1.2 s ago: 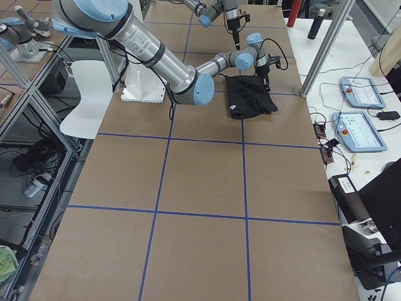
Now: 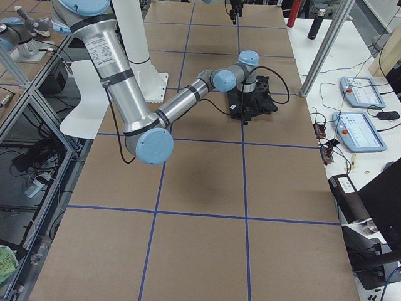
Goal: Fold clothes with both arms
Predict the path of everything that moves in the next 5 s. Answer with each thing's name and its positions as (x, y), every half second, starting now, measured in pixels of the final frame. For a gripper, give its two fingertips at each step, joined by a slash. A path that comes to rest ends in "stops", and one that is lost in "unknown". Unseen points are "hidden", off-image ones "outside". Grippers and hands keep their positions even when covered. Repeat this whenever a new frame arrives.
robot's left gripper: (240, 17)/(235, 24) outside/(233, 7) outside outside outside outside outside stops
robot's right gripper: (240, 114)/(245, 126) (228, 145)/(235, 160) (206, 177)/(211, 198) (188, 193)/(189, 216) (199, 189)/(201, 212) (204, 189)/(207, 211) stops

